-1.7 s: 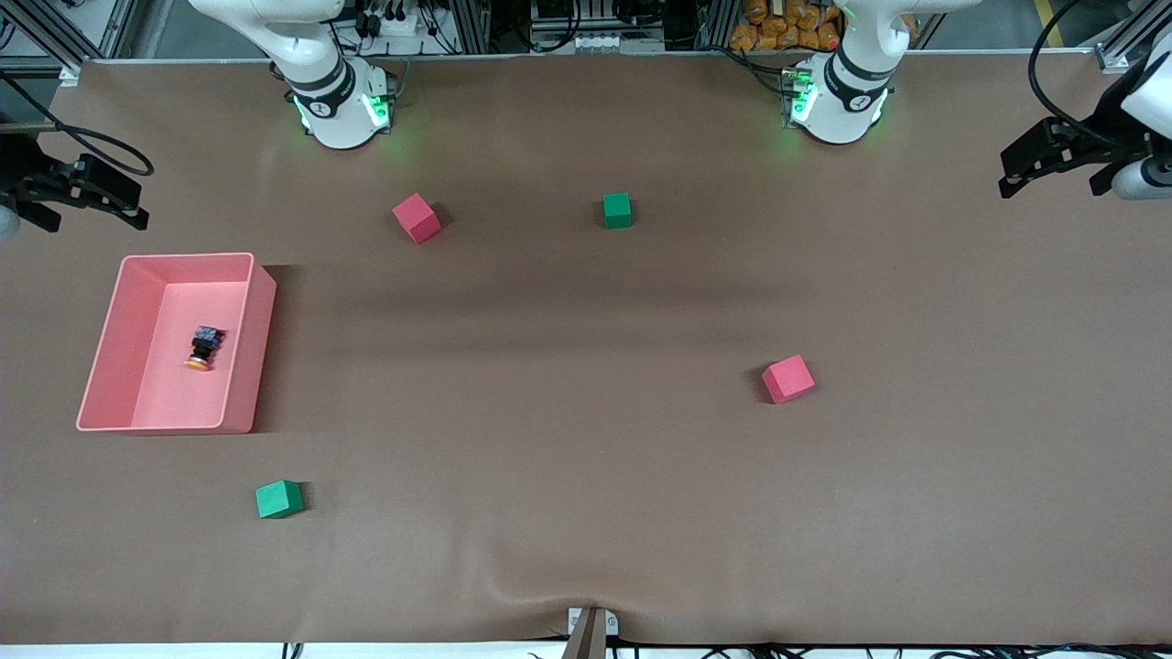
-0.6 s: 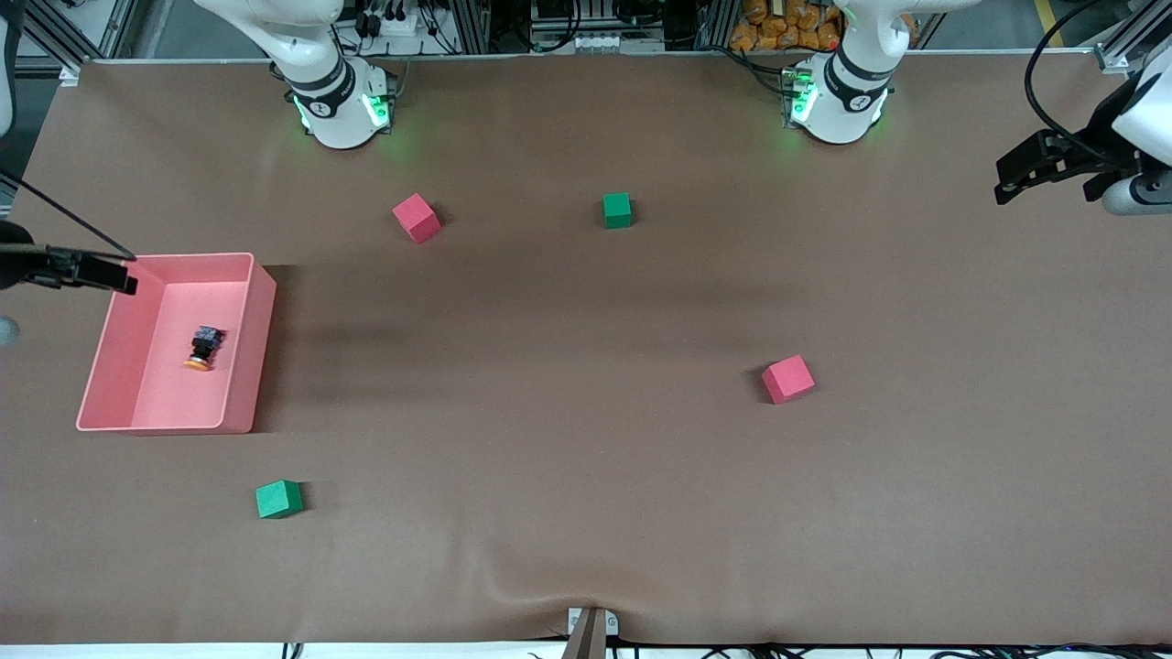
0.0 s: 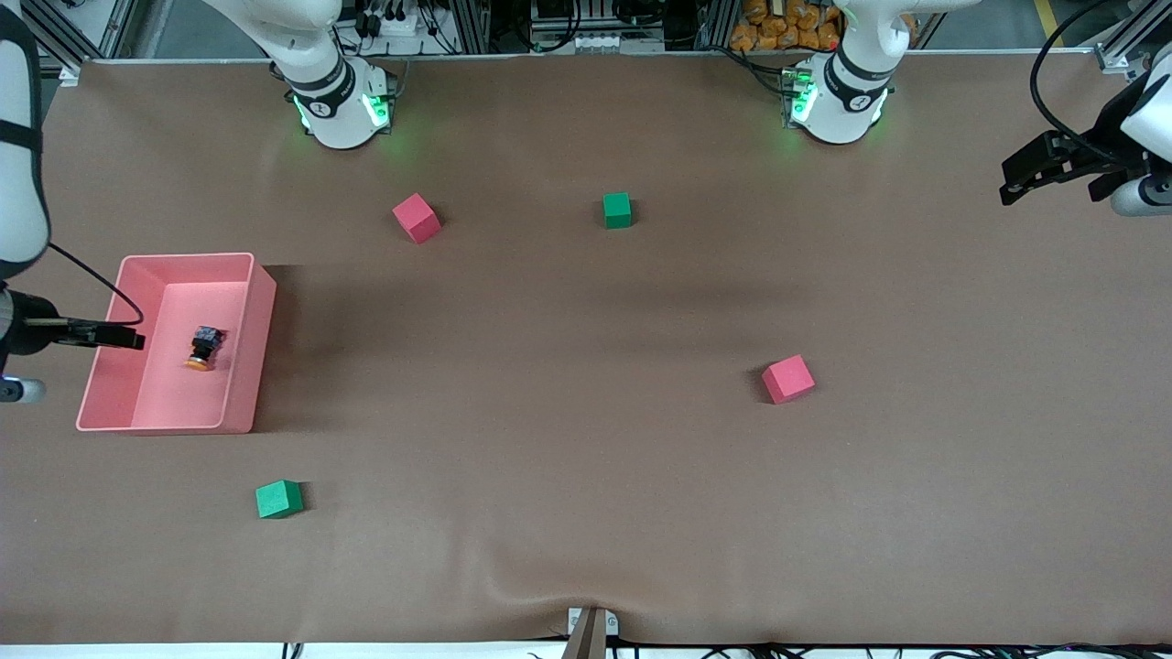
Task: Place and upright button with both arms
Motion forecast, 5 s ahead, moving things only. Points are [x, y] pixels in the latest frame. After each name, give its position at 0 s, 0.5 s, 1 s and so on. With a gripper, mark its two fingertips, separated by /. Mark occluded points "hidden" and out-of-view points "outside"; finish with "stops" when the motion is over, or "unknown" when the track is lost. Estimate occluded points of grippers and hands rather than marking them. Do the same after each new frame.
black push button with orange cap: [203, 346] [203, 346] [203, 346] [203, 346] [202, 346] [208, 347] [268, 351] [329, 356] [428, 359] [557, 354] [605, 338]
robot's left gripper: [1006, 199]/[1088, 194] [1004, 202]/[1086, 197] [1000, 201]/[1082, 196] [1001, 199]/[1083, 195] [999, 198]/[1081, 194] [999, 197]/[1081, 193] [1000, 196]/[1082, 192] [992, 199]/[1073, 195] [951, 221]/[1027, 221] [893, 237]/[961, 242] [808, 247]/[870, 254]
robot's right gripper: [81, 337]/[139, 341] [119, 347]/[170, 347] [154, 347]/[200, 346] [175, 351]/[219, 349] [192, 354]/[218, 351] [180, 357]/[196, 355] [140, 368]/[158, 365] [251, 372]/[270, 372] [431, 376]/[449, 379] [556, 366]/[573, 368] [596, 344]/[613, 345]

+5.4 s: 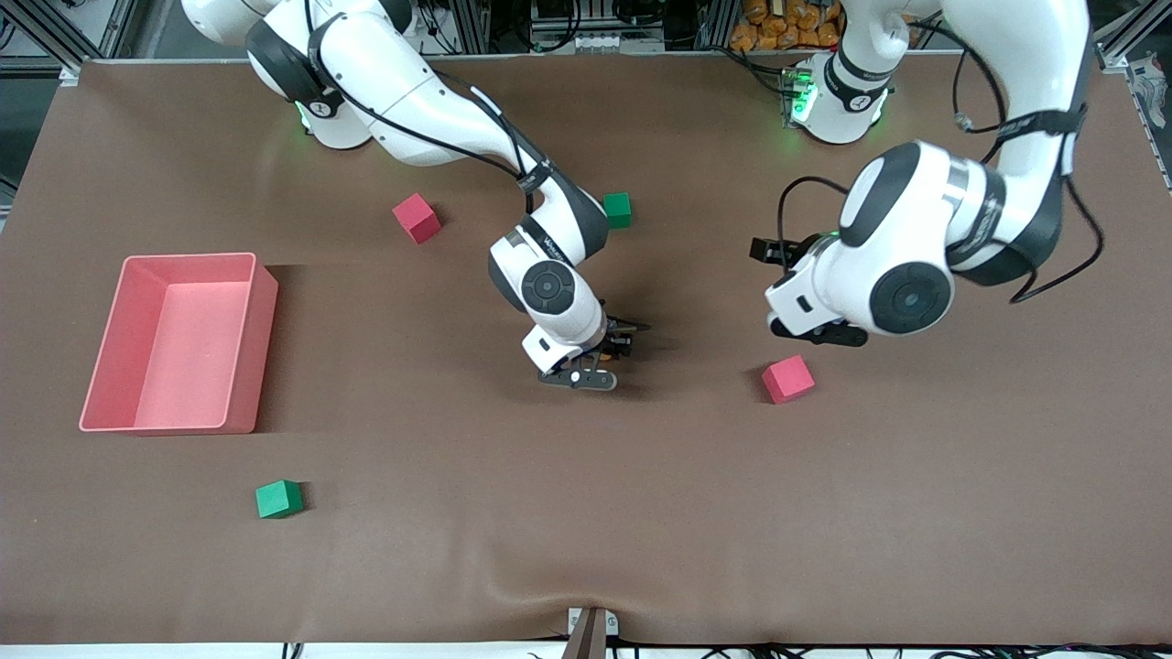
robot's left gripper: [765, 247]/[823, 255] [735, 261]/[791, 269] [646, 291]/[698, 298] [608, 307]/[657, 314] [588, 317]/[633, 325] [588, 319]/[627, 326] [588, 321]/[623, 328] [592, 325]/[624, 331] [595, 329]/[615, 333] [584, 332]/[604, 333] [561, 348]/[583, 348]
robot's right gripper: [588, 352]/[617, 354] [538, 398]/[587, 408] [351, 407]/[400, 433] [140, 361]/[206, 369] [80, 262]/[153, 273] [101, 238]/[172, 248] [104, 242]/[179, 245] [83, 234]/[161, 237] stops

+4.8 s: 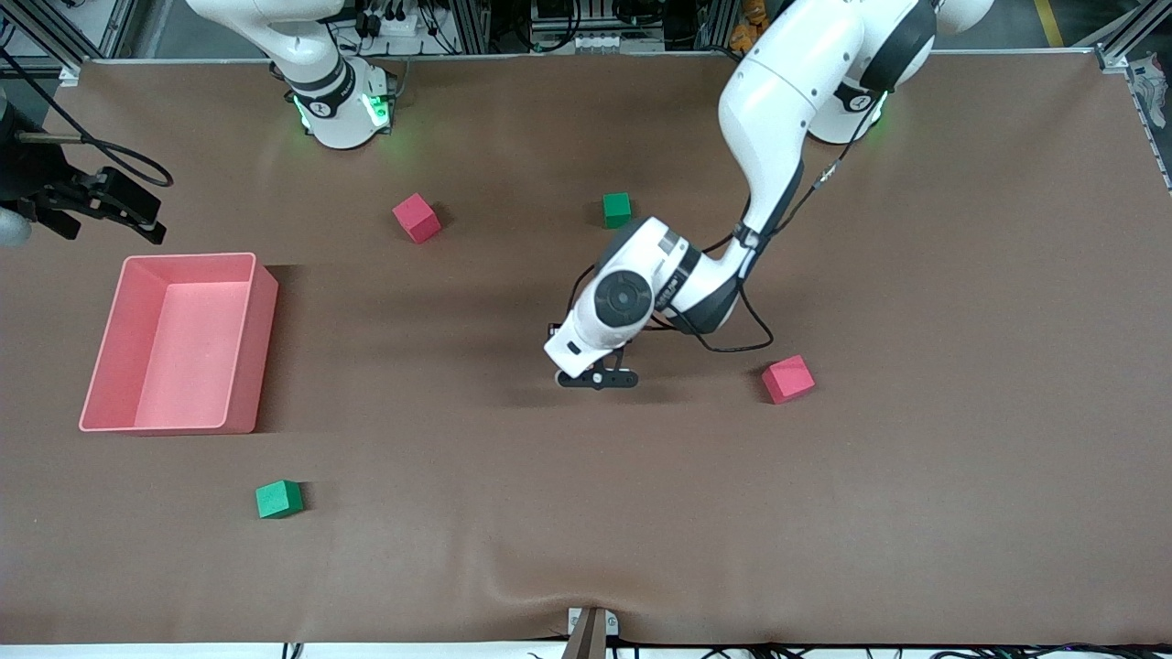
black push button with orange cap: hidden [573, 375] [563, 375] [548, 375] [528, 375] [517, 370] [525, 376] [536, 379] stops
robot's left gripper: [570, 342]/[591, 343] [555, 365]/[578, 363] [550, 370]/[572, 366] [538, 378]/[561, 376] [520, 382]/[544, 383] [502, 375]/[525, 378] [518, 386]/[541, 389] [527, 387]/[549, 389] [534, 387]/[556, 388] [537, 387]/[558, 388] [522, 373]/[569, 373]

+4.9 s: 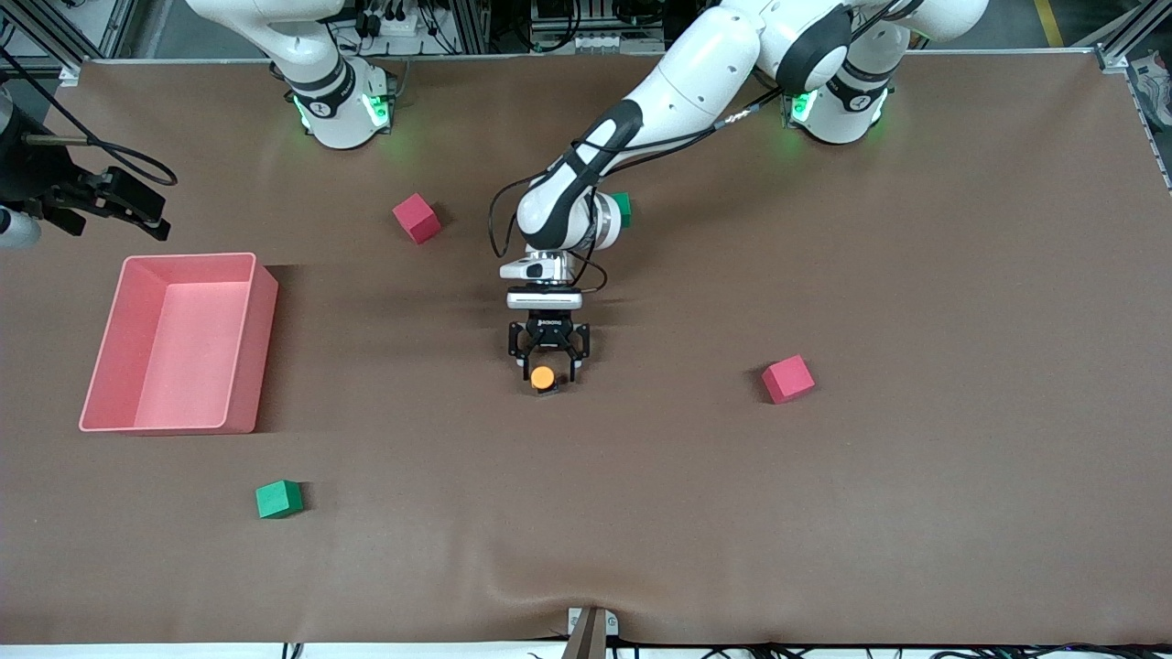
robot's left gripper: [528, 381]/[570, 381] [507, 347]/[553, 341] [497, 326]/[542, 312] [493, 284]/[545, 264] [559, 239]/[625, 217] [708, 275]/[775, 249] [849, 317]/[922, 304] [926, 271]/[999, 263] [993, 259]/[1066, 254] [998, 222]/[1074, 218] [1002, 209]/[1082, 206]

